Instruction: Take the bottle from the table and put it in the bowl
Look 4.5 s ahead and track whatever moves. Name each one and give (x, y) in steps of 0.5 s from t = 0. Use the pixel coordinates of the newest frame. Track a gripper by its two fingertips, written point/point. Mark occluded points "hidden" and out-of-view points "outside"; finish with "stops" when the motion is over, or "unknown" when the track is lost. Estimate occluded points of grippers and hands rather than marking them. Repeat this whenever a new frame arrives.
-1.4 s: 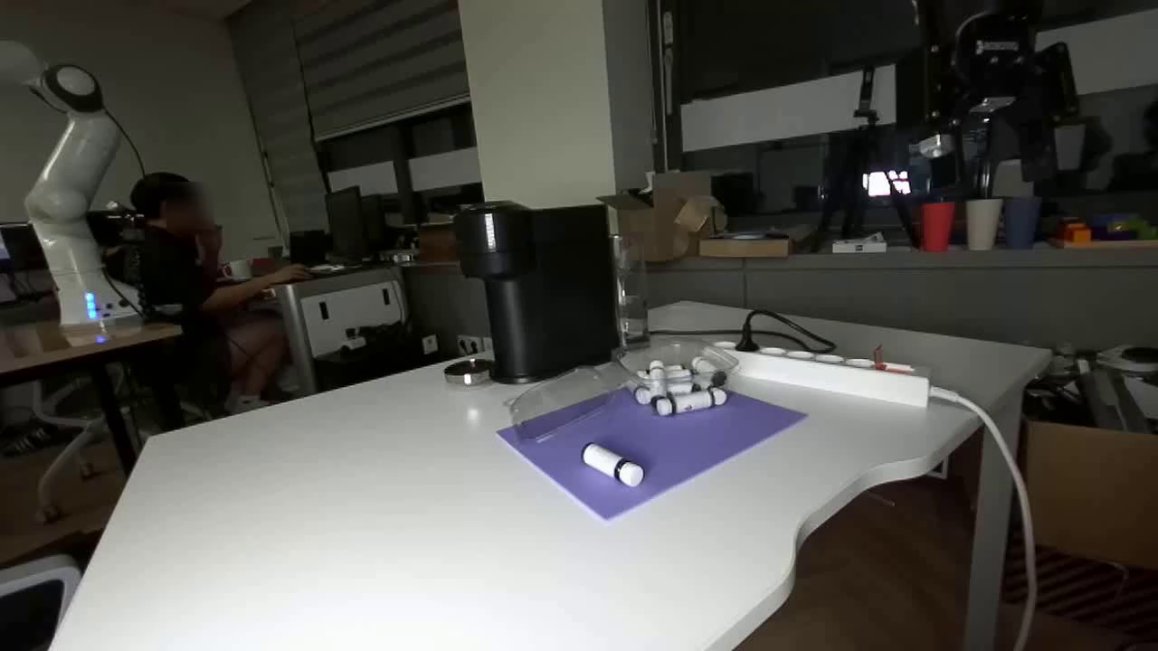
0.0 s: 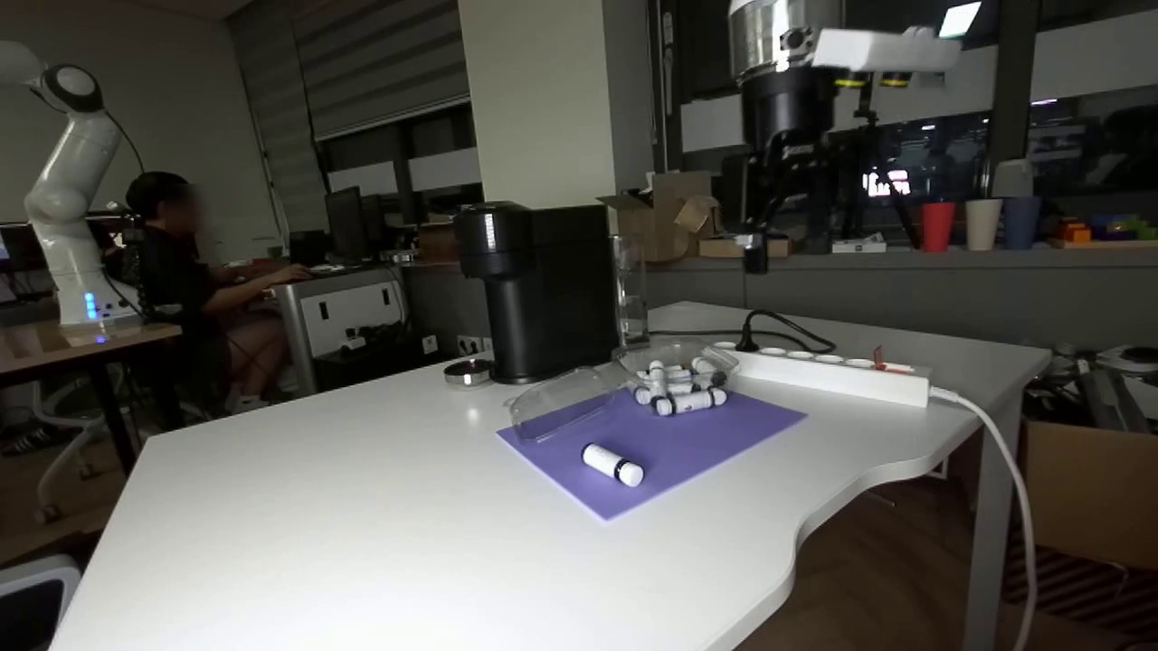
small white bottle with black bands: (613, 465) (613, 465) (613, 465) (613, 465) (613, 465) (613, 465) (616, 462) (619, 418) (636, 348) (664, 353)
gripper: (812, 253)/(758, 272) (700, 359)/(647, 392) (701, 354)/(649, 386) (687, 345)/(635, 375) (639, 363)/(589, 391) (621, 421)/(573, 452) (614, 454)/(591, 469) (610, 430)/(596, 437) (630, 334)/(617, 338) (663, 317)/(640, 325)

